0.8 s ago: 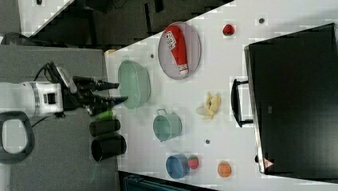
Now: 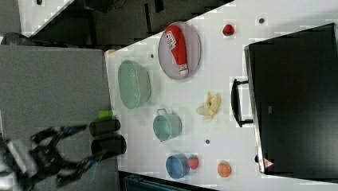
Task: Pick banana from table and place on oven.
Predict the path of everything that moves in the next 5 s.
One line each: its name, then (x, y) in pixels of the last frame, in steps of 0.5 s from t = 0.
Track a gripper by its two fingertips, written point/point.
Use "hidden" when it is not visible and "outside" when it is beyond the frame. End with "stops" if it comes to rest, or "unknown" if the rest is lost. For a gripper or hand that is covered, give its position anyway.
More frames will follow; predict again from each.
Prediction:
peeled toy banana: (210, 107) (210, 107) (210, 107) (211, 107) (212, 107) (202, 104) (184, 99) (165, 94) (193, 98) (256, 109) (261, 106)
black robot gripper: (87, 127)/(105, 152) (149, 116)/(162, 137) (189, 109)/(199, 126) (197, 108)/(207, 121) (206, 107)/(215, 115) (199, 105)/(208, 110) (179, 100)/(190, 107) (159, 96)/(171, 103) (185, 100)/(198, 108) (247, 109)/(260, 121) (248, 103)/(262, 123)

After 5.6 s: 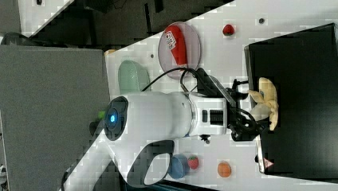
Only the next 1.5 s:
black robot gripper: (249, 95)/(266, 126) (187, 96)/(204, 118) (124, 107)/(141, 126) (68, 124)/(83, 144)

